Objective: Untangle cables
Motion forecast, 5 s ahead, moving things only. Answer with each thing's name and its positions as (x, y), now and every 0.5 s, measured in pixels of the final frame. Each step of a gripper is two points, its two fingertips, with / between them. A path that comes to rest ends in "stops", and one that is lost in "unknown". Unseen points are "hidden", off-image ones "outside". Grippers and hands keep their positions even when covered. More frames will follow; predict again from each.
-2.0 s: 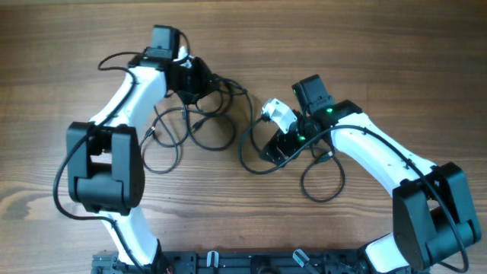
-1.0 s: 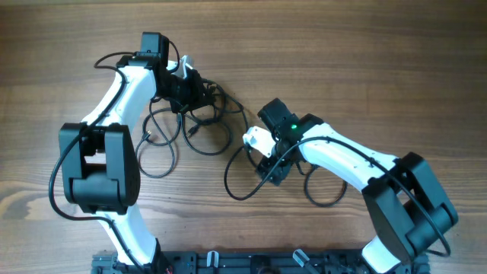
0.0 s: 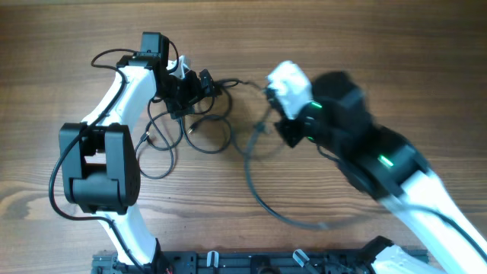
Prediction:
long black cable: (293, 126) (355, 101) (407, 81) (448, 76) (435, 109) (424, 123) (421, 126) stops
robot's left gripper: (195, 109)/(221, 93) (193, 109)/(219, 93) (190, 109)/(217, 94) (190, 109)/(217, 94) (190, 109)/(217, 94) (189, 109)/(216, 94) (189, 109)/(216, 92) (197, 106)/(222, 92) (195, 106)/(220, 93) (166, 106)/(197, 91) (155, 107)/(184, 89)
robot's right gripper: (270, 98)/(270, 97) (311, 71)/(312, 70) (412, 26)/(412, 26) (485, 38)/(485, 38) (409, 68)/(410, 68) (375, 107)/(384, 108) (335, 119)/(366, 131) (294, 112)/(326, 124) (258, 123)/(290, 129) (251, 124)/(280, 128) (225, 111)/(251, 109)

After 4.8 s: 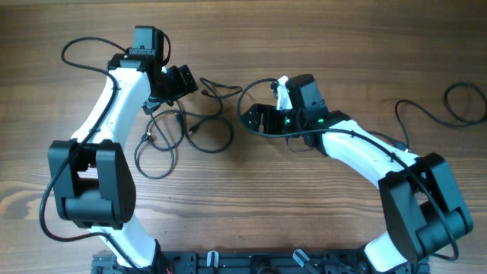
kinked black cable: (194, 116) (194, 116) (194, 116) (196, 114) (204, 110) (216, 103) (231, 55) (329, 65) (373, 82) (361, 79) (361, 79)
black cable with gold plugs: (183, 139) (183, 139) (183, 139) (184, 138) (189, 138) (195, 139) (198, 142) stops
robot's left gripper: (160, 104)/(191, 88) (152, 111)/(180, 92) (154, 110)/(182, 90) (156, 110)/(183, 90) (156, 110)/(183, 90) (158, 110)/(185, 89) (158, 110)/(185, 89) (158, 110)/(185, 89) (158, 110)/(185, 89) (163, 108)/(191, 88) (163, 108)/(191, 88)
robot's right gripper: (240, 119)/(266, 121) (214, 106)/(240, 104) (216, 106)/(230, 105) (223, 105)/(227, 105) (234, 97)/(234, 97) (232, 87)/(232, 87) (240, 57)/(241, 57) (338, 52)/(338, 52) (400, 64)/(400, 64) (378, 73)/(394, 86) (353, 104)/(380, 125)

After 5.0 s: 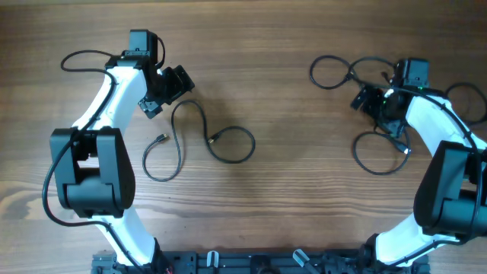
black cable with gold plugs: (198, 142) (198, 142) (198, 142) (201, 142) (227, 129) (237, 128) (245, 128) (253, 127) (257, 119) (301, 75) (347, 67)
robot's left gripper: (163, 108)/(191, 88) (163, 108)/(191, 88) (172, 107)/(182, 100) (176, 130)/(177, 129) (204, 114)/(205, 113) (217, 111)/(218, 109) (226, 106)/(227, 103) (207, 119)/(222, 98) (175, 119)/(199, 99) stops
robot's right gripper: (353, 104)/(380, 125) (318, 99)/(334, 112) (262, 115)/(275, 119) (237, 128)/(255, 126) (227, 130)/(245, 127) (221, 130)/(240, 126) (224, 132)/(230, 131) (238, 129)/(238, 129) (242, 124)/(242, 124) (288, 54)/(289, 54) (354, 63)/(354, 64)

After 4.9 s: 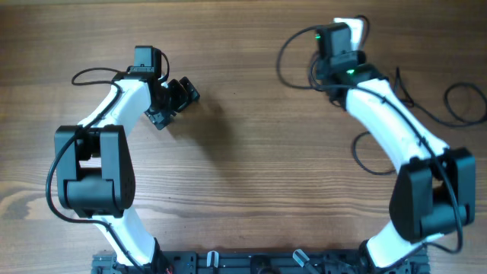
kinked black cable: (362, 81) (366, 82) (374, 85) stops
black cable with gold plugs: (342, 62) (367, 85) (377, 85) stops
robot's right gripper: (345, 59)/(345, 59) (375, 89)/(377, 90) (378, 75)/(399, 87) (374, 57)/(402, 77) (375, 55)/(400, 79) (375, 55)/(400, 79) (375, 55)/(400, 79) (375, 55)/(400, 79) (375, 55)/(400, 79) (387, 39)/(413, 64) (435, 6)/(468, 33)

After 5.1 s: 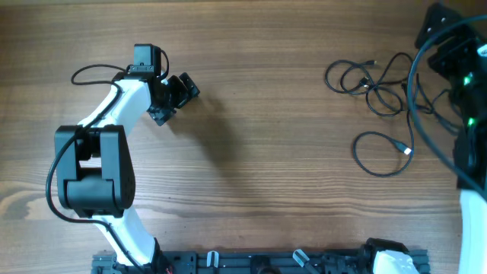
robot's left gripper: (173, 114)/(198, 93) (173, 114)/(198, 93) (173, 114)/(198, 93) (173, 114)/(198, 93) (173, 114)/(198, 93) (173, 114)/(198, 93) (173, 114)/(198, 93) (173, 114)/(198, 93) (173, 114)/(198, 93) (174, 114)/(199, 93) (213, 102)/(249, 96)
robot's right gripper: (430, 7)/(465, 33) (415, 103)/(453, 126) (423, 146)/(463, 166) (423, 156)/(478, 156) (372, 148)/(436, 134) (342, 142)/(389, 128) (334, 148)/(376, 135) stops

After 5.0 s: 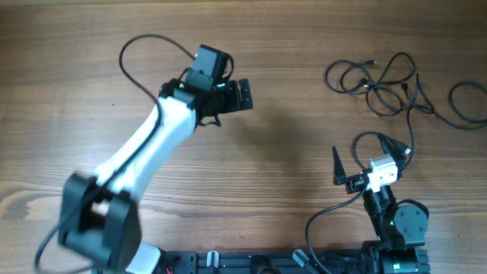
robot's left gripper: (213, 102)/(249, 96) (186, 105)/(225, 104) (171, 131)/(204, 126) (166, 163)/(196, 155) (153, 152)/(186, 148) (133, 148)/(169, 142) stops

